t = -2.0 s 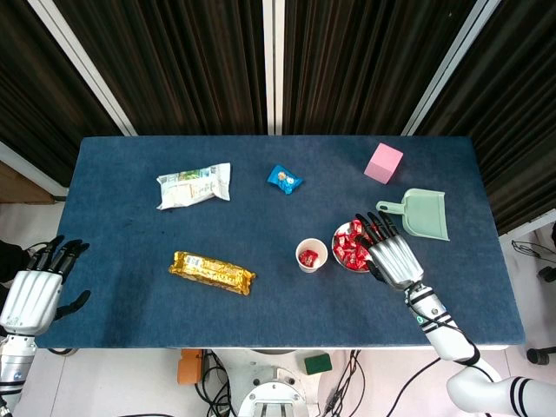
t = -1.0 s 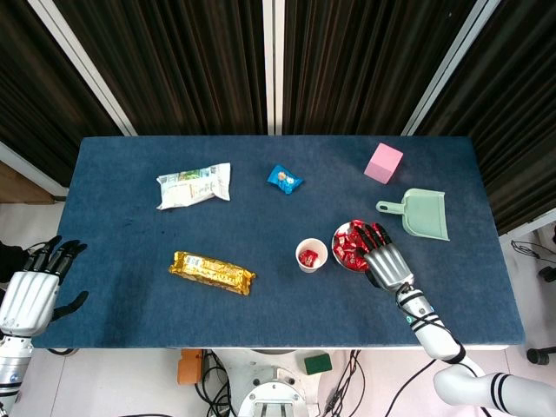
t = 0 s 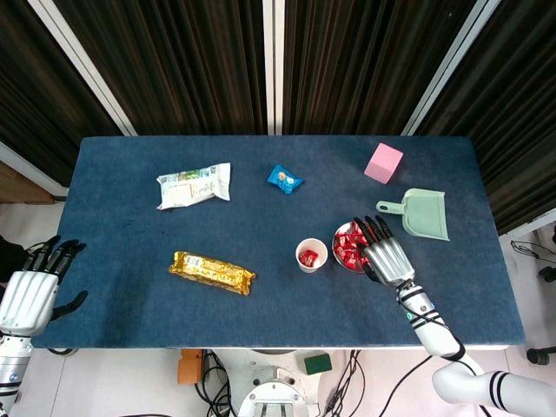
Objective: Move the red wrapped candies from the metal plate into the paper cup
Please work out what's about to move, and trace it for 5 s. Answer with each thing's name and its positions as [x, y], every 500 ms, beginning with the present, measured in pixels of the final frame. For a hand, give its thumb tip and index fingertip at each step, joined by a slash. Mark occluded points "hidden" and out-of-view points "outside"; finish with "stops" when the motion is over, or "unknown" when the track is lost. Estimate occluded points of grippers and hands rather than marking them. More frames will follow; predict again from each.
red wrapped candy: [362, 260] [328, 249] [310, 259] stops
red wrapped candy: hidden hidden [370, 248] [370, 248] [368, 249] [370, 251] [366, 250] [336, 248] [312, 255] [310, 260] [310, 260]
right robot hand: [364, 265]/[358, 247] [329, 255]/[322, 238] [319, 264]/[298, 219] [372, 264]/[361, 228] [373, 260]/[365, 235] [372, 259]/[366, 239] [368, 257]/[363, 237] [336, 255]/[331, 235] [322, 260]/[312, 237] [349, 253]/[334, 210] [381, 258]/[373, 233]

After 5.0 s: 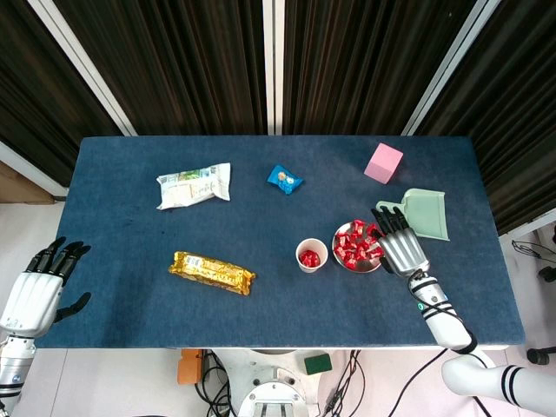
red wrapped candy: [375, 253] [375, 254] [374, 254] [372, 254] [353, 250] [329, 249] [314, 250] [308, 251] stops
right robot hand: [381, 258]/[373, 233] [380, 262]/[370, 239] [379, 262]/[368, 241] [377, 262]/[367, 242] [357, 257]/[348, 237] [340, 253]/[332, 230] [349, 250]/[336, 217] [366, 253]/[353, 220] [370, 256]/[361, 231] [371, 255]/[365, 235] [370, 253]/[365, 237]

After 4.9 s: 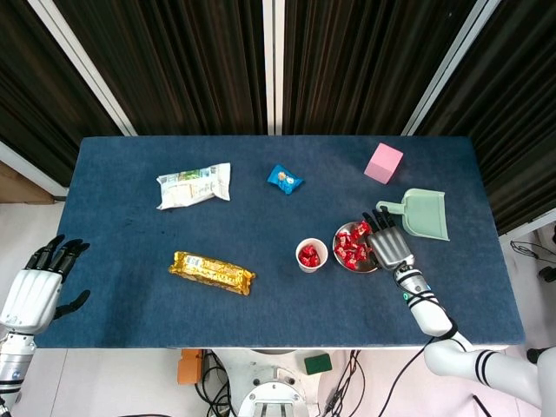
red wrapped candy: [367, 248] [365, 243] hidden hidden [307, 256] stops
red wrapped candy: [353, 242] [355, 240] [355, 240] [355, 240] hidden [355, 240] [354, 240] [353, 242] [352, 243] [353, 241] [330, 243]
right robot hand: [371, 254]/[366, 238] [367, 248]/[361, 233] [331, 257]/[322, 240] [314, 261]/[297, 239] [338, 257]/[315, 217] [362, 249]/[351, 220] [359, 250]/[350, 225] [357, 252]/[349, 230] [357, 252]/[350, 232] [357, 247]/[351, 229] [336, 248]/[328, 230]

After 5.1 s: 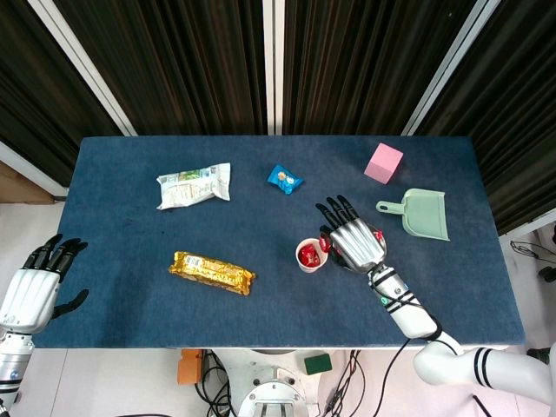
red wrapped candy: [324, 244] [313, 253] stops
red wrapped candy: hidden hidden hidden [350, 260] [350, 260] [350, 262] [353, 263] [349, 259] [333, 249] [313, 253] [308, 254]
right robot hand: [330, 249]/[322, 231] [320, 258]/[295, 224] [350, 256]/[334, 224] [362, 263]/[352, 240] [357, 267]/[346, 247] [357, 267]/[347, 250] [359, 266]/[350, 250] [355, 262]/[345, 246] [339, 253]/[329, 233] [325, 260]/[302, 230] [353, 259]/[334, 229]

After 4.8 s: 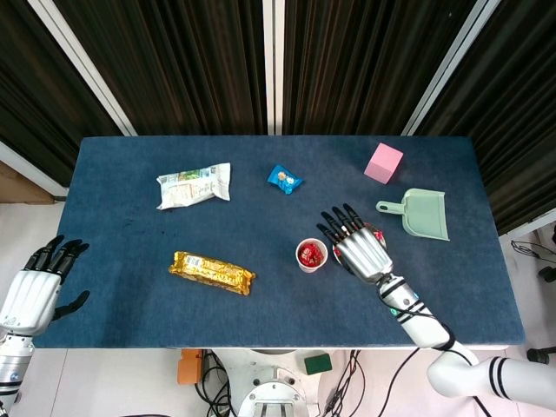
red wrapped candy: hidden [366, 252] [364, 253] [364, 253] hidden hidden hidden hidden hidden [306, 257] [306, 257]
right robot hand: [339, 257]/[317, 225] [374, 261]/[360, 235] [374, 262]/[361, 238] [369, 261]/[358, 240] [368, 261]/[358, 242] [364, 257]/[354, 237] [335, 253]/[323, 233] [314, 262]/[300, 243] [334, 254]/[319, 228] [348, 249]/[334, 222] [352, 252]/[340, 228]

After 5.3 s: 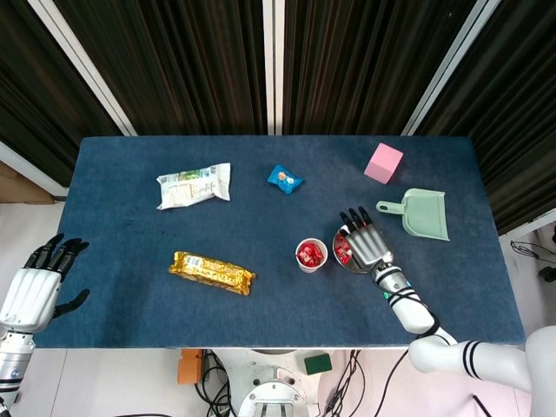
red wrapped candy: [342, 243] [346, 248] [348, 250] [346, 242] [323, 253] [318, 255] stops
right robot hand: [352, 255]/[341, 232] [354, 255]/[345, 236] [354, 255]/[346, 238] [350, 248]/[341, 228] [330, 260]/[319, 240] [327, 260]/[311, 234] [345, 253]/[325, 218] [371, 245]/[360, 216] [379, 247]/[373, 222] [375, 247]/[369, 223] [375, 246]/[370, 225]

